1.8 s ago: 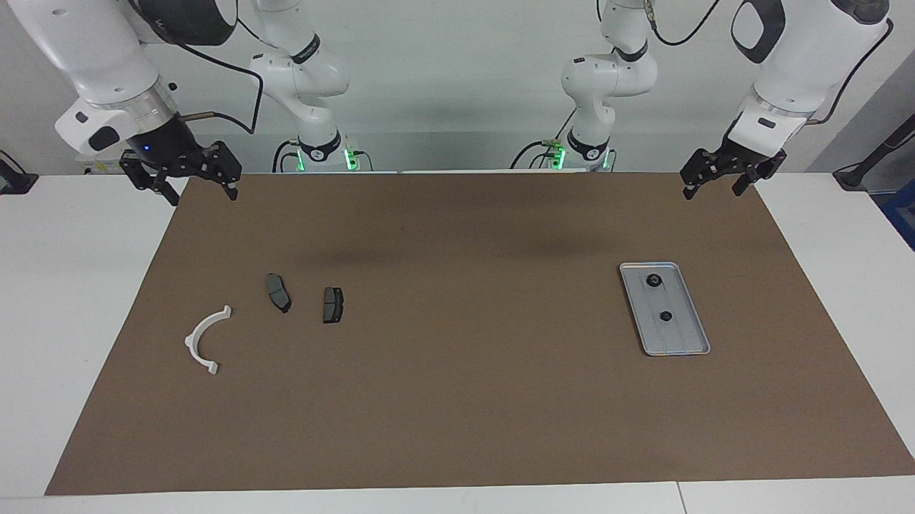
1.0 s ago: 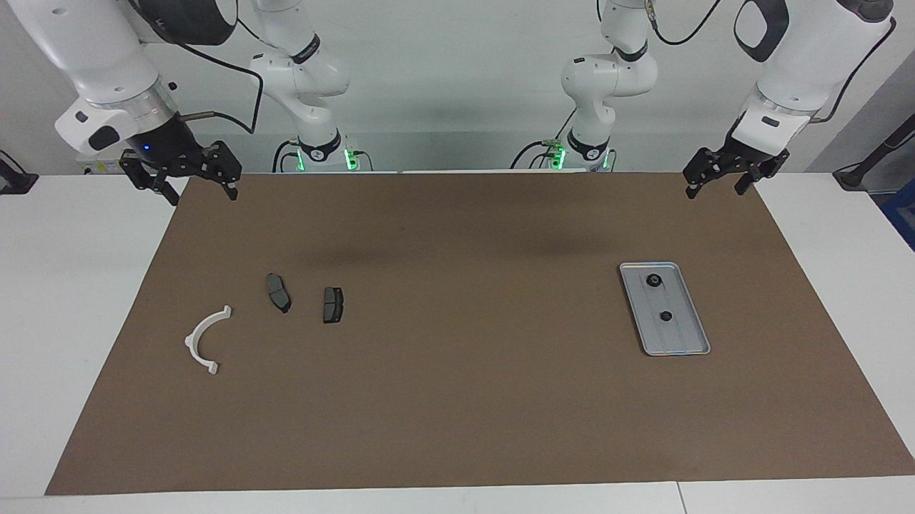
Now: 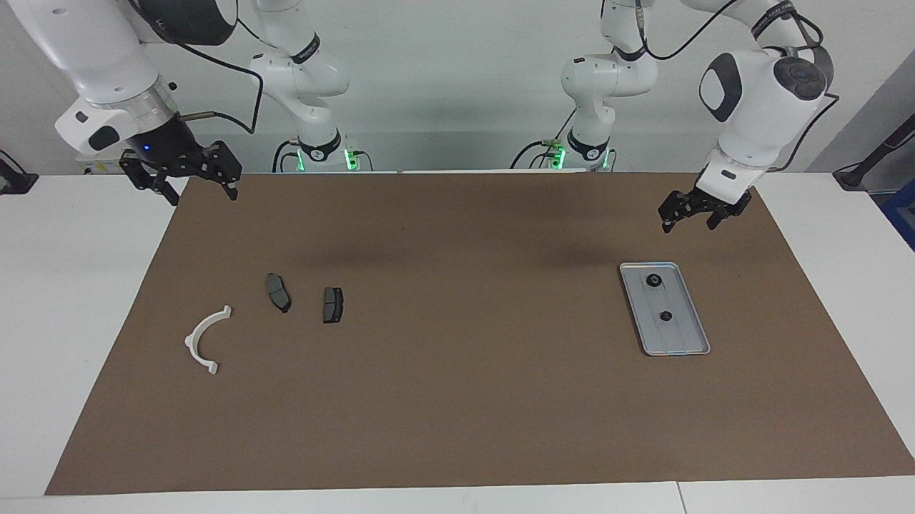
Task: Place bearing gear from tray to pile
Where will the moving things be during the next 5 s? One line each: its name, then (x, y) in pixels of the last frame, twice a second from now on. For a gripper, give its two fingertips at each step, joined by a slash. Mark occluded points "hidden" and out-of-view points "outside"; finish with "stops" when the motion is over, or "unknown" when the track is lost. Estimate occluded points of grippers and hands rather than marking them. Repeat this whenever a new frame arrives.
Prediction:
larger black bearing gear: (653, 280) (653, 280) (653, 280) (653, 280) (653, 280) (653, 280) (653, 280) (597, 281) (497, 273) (475, 287) (467, 291)
robot's left gripper: (664, 236)/(704, 233) (648, 257)/(679, 256) (646, 271)/(675, 269) (645, 279)/(667, 278) (644, 283)/(665, 282) (644, 284)/(663, 283) (647, 284)/(660, 283) (571, 283)/(583, 278) (480, 280)/(492, 275) (467, 300)/(478, 294) (462, 295)/(474, 289)
robot's right gripper: (178, 201)/(231, 196) (180, 203)/(234, 198) (180, 204)/(234, 199) (182, 206)/(236, 201) (184, 211)/(237, 205) (185, 211)/(238, 205) (189, 222)/(244, 216) (195, 239)/(249, 233) (200, 243)/(253, 237) (202, 247)/(255, 241) (218, 256)/(270, 253)

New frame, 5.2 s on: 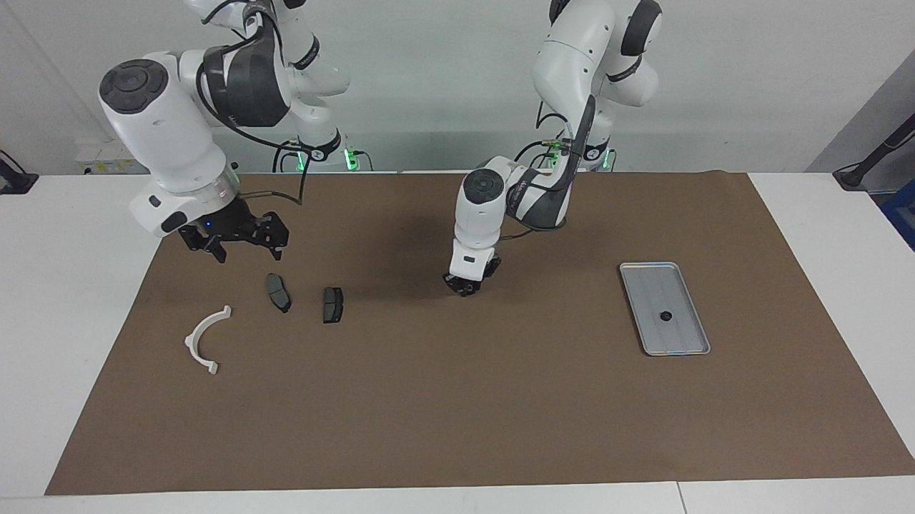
robot's left gripper: (462, 295)/(474, 289) (486, 297)/(518, 281) (594, 296)/(629, 285) (639, 309)/(665, 306) (654, 316)/(677, 313) (659, 318)/(678, 316) (658, 320)/(678, 318) (659, 321)/(668, 320) (666, 314)/(676, 312) (656, 312)/(665, 310) (657, 312)/(665, 310)
robot's right gripper: (228, 259)/(279, 257) (267, 270)/(316, 273) (344, 275)/(388, 285) (419, 274)/(458, 289) (451, 281)/(488, 296) (459, 281)/(495, 293) (452, 288)/(488, 300) (452, 290)/(485, 301) (456, 289)/(485, 299) stops

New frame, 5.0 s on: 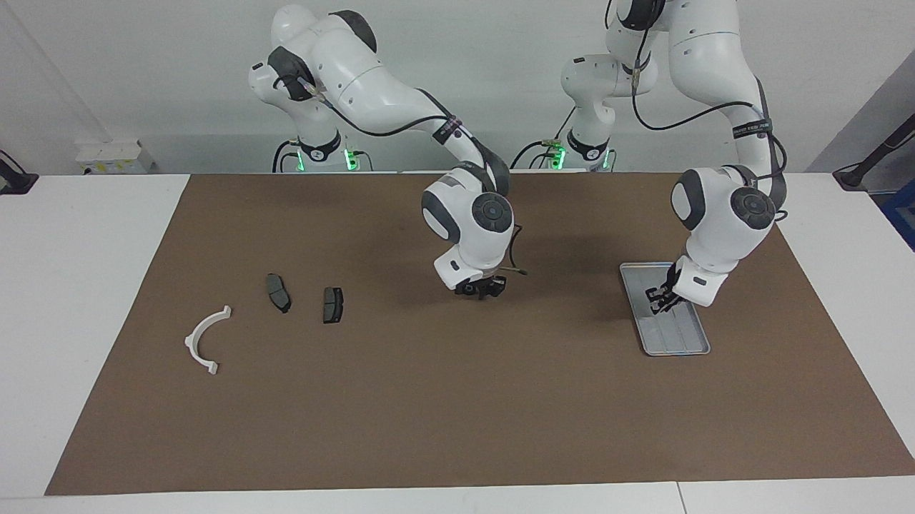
larger black bearing gear: (469, 288) (469, 288) (469, 288) (460, 291) (384, 300) (341, 323) (310, 349) (297, 367) stops
smaller black bearing gear: (659, 308) (659, 308) (659, 308) (638, 307) (534, 294) (485, 293) (470, 294) stops
robot's left gripper: (657, 312)/(665, 310) (657, 312)/(665, 310) (656, 312)/(665, 309) (624, 312)/(633, 308) (532, 298)/(540, 294) (467, 296)/(475, 292) (469, 299)/(477, 295) (472, 301)/(485, 294) (581, 284)/(614, 263) (682, 205)/(721, 192) (694, 196)/(733, 184)
robot's right gripper: (458, 292)/(480, 297) (461, 293)/(476, 297) (461, 293)/(474, 296) (441, 293)/(455, 295) (378, 302)/(393, 302) (323, 337)/(339, 336) (302, 360)/(318, 358) (293, 371)/(309, 369) (292, 375)/(307, 373) (283, 376)/(314, 371) (335, 331)/(379, 333)

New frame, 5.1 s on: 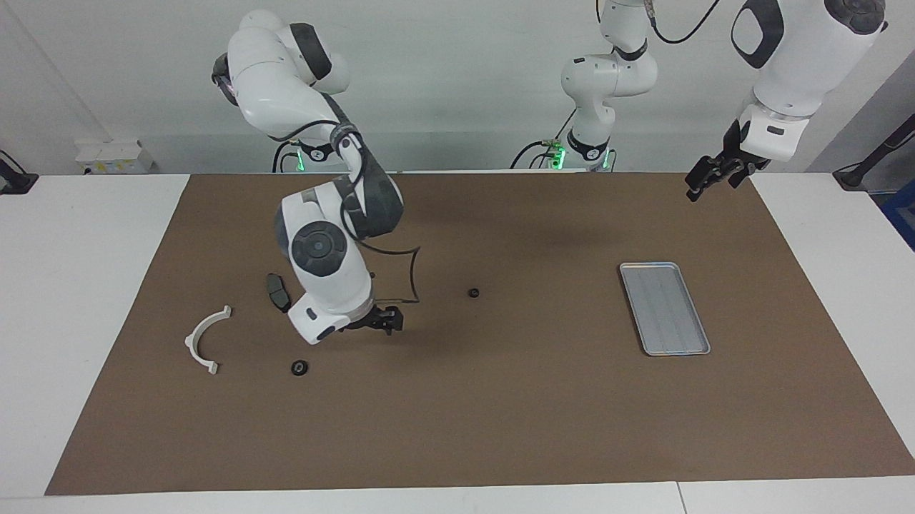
smaller black bearing gear: (473, 293) (473, 293) hidden hidden hidden (473, 293) (473, 293) (473, 293) (473, 293) (465, 293) (402, 298)
robot's left gripper: (697, 198)/(735, 186) (701, 210)/(738, 198) (696, 217)/(735, 209) (690, 210)/(732, 204) (692, 200)/(734, 194) stops
robot's right gripper: (357, 323)/(400, 328) (419, 303)/(458, 316) (448, 295)/(485, 309) (463, 288)/(499, 299) (456, 289)/(492, 300) (459, 293)/(489, 302) (458, 292)/(487, 301) (463, 292)/(484, 299) (469, 294)/(478, 297) (463, 294)/(472, 296) (403, 298)/(414, 299)

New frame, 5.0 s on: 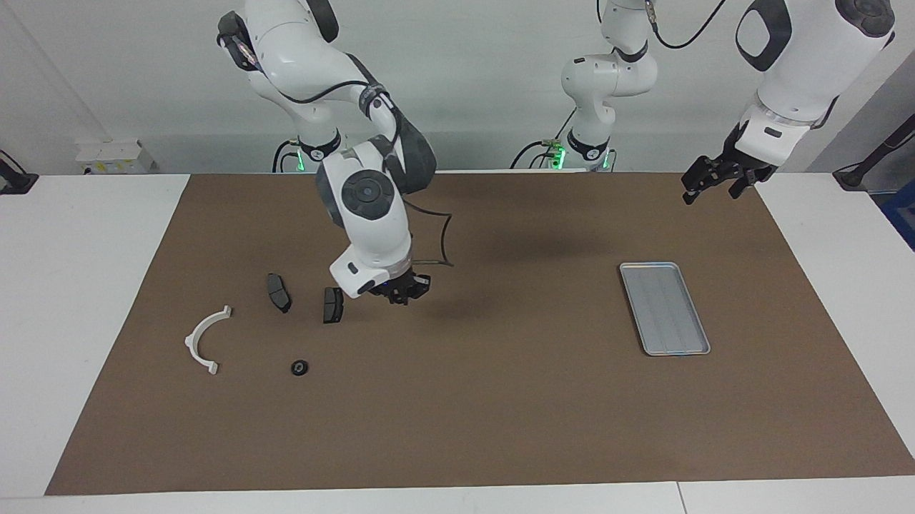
smaller black bearing gear: (397, 298) (354, 311) (260, 349) (253, 361) (256, 366) stops
robot's right gripper: (397, 300)/(408, 301) (303, 325)/(315, 324) (256, 353)/(268, 350) (251, 365)/(262, 362) (253, 369)/(264, 366) (248, 370)/(268, 365) (231, 370)/(276, 358) (218, 321)/(269, 309) (200, 243)/(257, 233) (180, 199)/(240, 191) (187, 203)/(245, 196)

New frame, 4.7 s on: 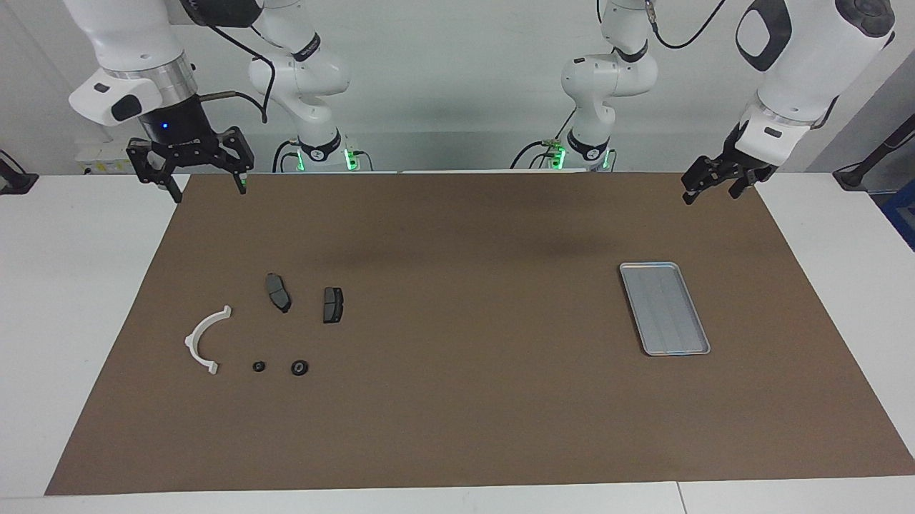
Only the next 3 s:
robot's right gripper: (185, 199)/(244, 191) (188, 204)/(245, 196) (194, 207)/(252, 197) (191, 206)/(249, 196) (195, 218)/(252, 208) (178, 216)/(234, 212) (182, 219)/(238, 216)

